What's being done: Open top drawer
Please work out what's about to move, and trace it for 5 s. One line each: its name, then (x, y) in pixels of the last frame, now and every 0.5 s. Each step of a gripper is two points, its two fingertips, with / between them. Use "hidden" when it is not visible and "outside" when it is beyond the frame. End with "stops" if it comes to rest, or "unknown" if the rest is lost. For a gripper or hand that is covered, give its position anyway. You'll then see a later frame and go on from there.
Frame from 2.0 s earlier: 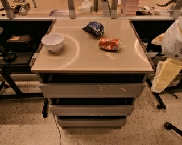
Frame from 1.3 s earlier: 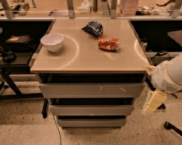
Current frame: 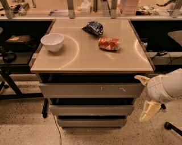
grey top drawer: (92, 86) (92, 86) (92, 86) (92, 86) (92, 86) (92, 87) (92, 88) (92, 90) (92, 90) (92, 90) (92, 93)
white gripper with yellow fingers: (135, 77)/(142, 121) (127, 80)/(132, 119) (122, 79)/(125, 115) (118, 77)/(120, 111) (118, 76)/(118, 109) (116, 79)/(115, 102) (116, 84)/(115, 99) (117, 88)/(116, 98) (117, 88)/(116, 99) (118, 87)/(117, 99) (125, 93)/(125, 113)

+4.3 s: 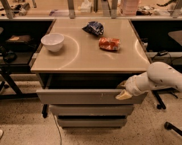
grey top drawer: (92, 90) (92, 91) (92, 97) (92, 103) (92, 105) (92, 105) (92, 105) (92, 105) stops
white gripper with yellow fingers: (117, 87)/(116, 98) (122, 90)/(122, 107) (131, 101)/(133, 125) (134, 114)/(136, 126) (132, 115)/(134, 131) (128, 109)/(132, 134) (128, 105)/(135, 139) (128, 113)/(131, 132) (130, 120)/(133, 132) stops

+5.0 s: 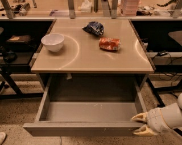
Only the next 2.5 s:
white gripper with yellow fingers: (131, 120)/(133, 133) (131, 119)/(135, 136) (132, 115)/(140, 144) (130, 122)/(137, 144) (131, 119)/(139, 144) (133, 114)/(141, 144)

